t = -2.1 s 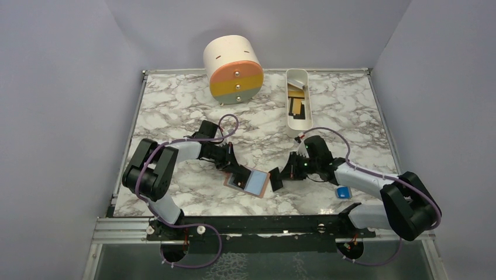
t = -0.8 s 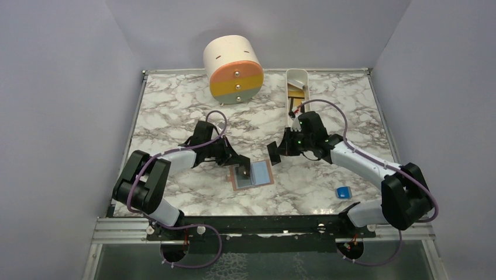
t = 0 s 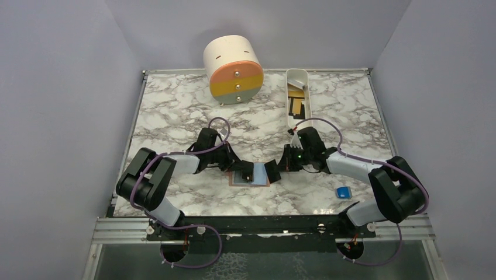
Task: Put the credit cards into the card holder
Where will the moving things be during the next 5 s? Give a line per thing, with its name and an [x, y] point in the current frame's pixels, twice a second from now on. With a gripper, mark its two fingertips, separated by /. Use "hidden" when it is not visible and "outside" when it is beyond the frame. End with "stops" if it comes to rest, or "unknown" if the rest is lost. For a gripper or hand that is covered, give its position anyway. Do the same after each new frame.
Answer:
black credit card with light dot: [246, 172] [246, 173] [246, 172] [246, 174] [246, 174] [247, 174] [252, 175] [257, 175] [260, 174] stops
robot's left gripper: [246, 166]/[246, 166] [244, 169]/[244, 169] [246, 168]/[246, 168] [246, 169]/[247, 169] [241, 166]/[248, 162] [241, 169]/[249, 165] [247, 172]/[255, 168] [252, 173]/[259, 169] [255, 171]/[262, 168] [258, 170]/[265, 167] [253, 168]/[256, 167]

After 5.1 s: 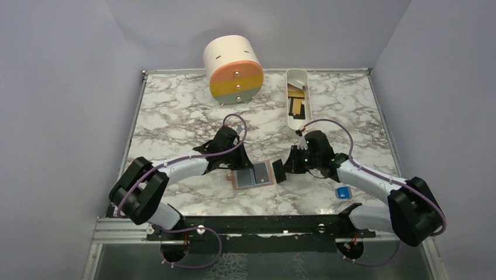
black credit card: [279, 171] [279, 172] [277, 171] [277, 170] [279, 169] [282, 164] [279, 167] [277, 168] [278, 163] [274, 164] [268, 171]
robot's left gripper: [252, 166]/[253, 166] [248, 168]/[248, 168] [252, 169]/[252, 169] [257, 170]/[257, 170] [259, 168]/[261, 168] [255, 168]/[262, 165] [256, 168]/[263, 165] [258, 165]/[264, 163] [256, 164]/[262, 162] [237, 167]/[247, 166] [230, 171]/[241, 170]
robot's right gripper: [281, 170]/[282, 170] [281, 170]/[282, 170] [279, 169]/[280, 169] [279, 168]/[279, 168] [282, 167]/[282, 167] [284, 163]/[285, 163] [280, 166]/[281, 166] [278, 166]/[279, 166] [283, 158]/[284, 158] [273, 165]/[274, 165] [268, 171]/[269, 171]

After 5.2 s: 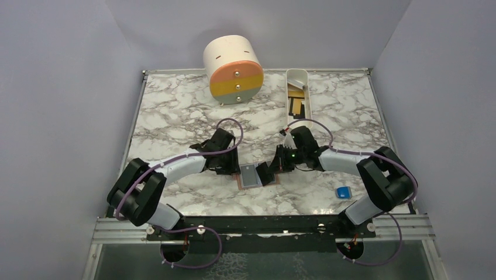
robot's left gripper: [232, 173]/[240, 172] [235, 172]/[240, 172] [228, 172]/[237, 171] [232, 178]/[239, 177] [235, 177]/[236, 177] [239, 174]/[239, 174] [240, 172]/[241, 172] stops

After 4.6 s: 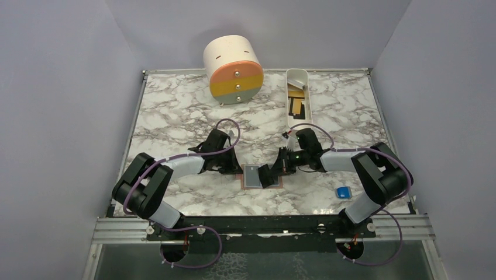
robot's right gripper: [268, 174]/[268, 175] [267, 175]/[268, 175] [267, 175]/[268, 175] [268, 173]/[269, 174] [267, 176]/[267, 177] [265, 179]/[266, 179] [263, 173]/[274, 174] [257, 176]/[267, 175] [255, 181]/[265, 181] [255, 183]/[265, 183] [254, 185]/[262, 184]

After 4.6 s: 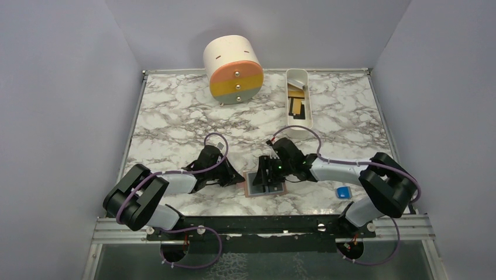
black credit card: [273, 183] [273, 183] [273, 183] [272, 183] [272, 183] [270, 182] [265, 181] [262, 180] [263, 181] [260, 183] [259, 183]
robot's left gripper: [244, 179]/[244, 179] [244, 179]/[244, 179] [238, 175]/[244, 173] [233, 182]/[242, 179] [238, 184]/[241, 183] [240, 185]/[241, 184] [244, 182]/[244, 182] stops
robot's right gripper: [254, 183]/[264, 183] [255, 185]/[262, 184] [257, 179]/[272, 177] [268, 184]/[286, 182] [265, 183]/[283, 181] [264, 182]/[280, 180] [255, 178]/[267, 177] [247, 174]/[257, 174] [259, 177]/[265, 176] [250, 178]/[255, 176] [267, 165]/[284, 162]

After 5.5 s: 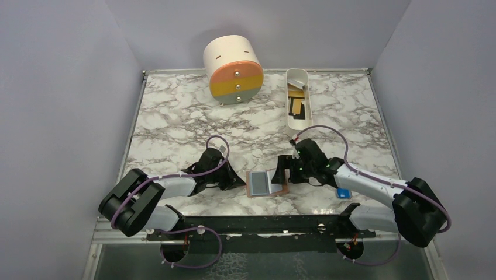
brown card holder: [267, 183] [263, 182] [259, 182] stops
robot's right gripper: [272, 181]/[288, 180] [262, 178]/[271, 178] [259, 180]/[265, 181] [258, 180]/[262, 180] [257, 181]/[260, 181] [257, 181]/[260, 181] [257, 181]/[260, 181] [256, 181]/[259, 181] [256, 182]/[260, 181] [249, 185]/[254, 183] [250, 184]/[252, 183]

